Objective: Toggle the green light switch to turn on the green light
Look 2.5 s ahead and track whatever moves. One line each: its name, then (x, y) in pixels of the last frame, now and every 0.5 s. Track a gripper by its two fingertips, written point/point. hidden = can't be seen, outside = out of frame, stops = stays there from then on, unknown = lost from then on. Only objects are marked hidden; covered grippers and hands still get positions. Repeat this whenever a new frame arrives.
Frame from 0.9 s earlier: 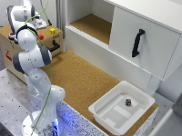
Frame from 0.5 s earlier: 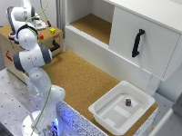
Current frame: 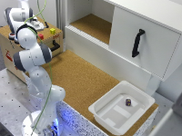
gripper: (27, 35)/(27, 35) (25, 35)/(25, 35) (25, 37)/(25, 37) (25, 32)/(25, 32) (31, 29)/(27, 30) (43, 32)/(33, 33)

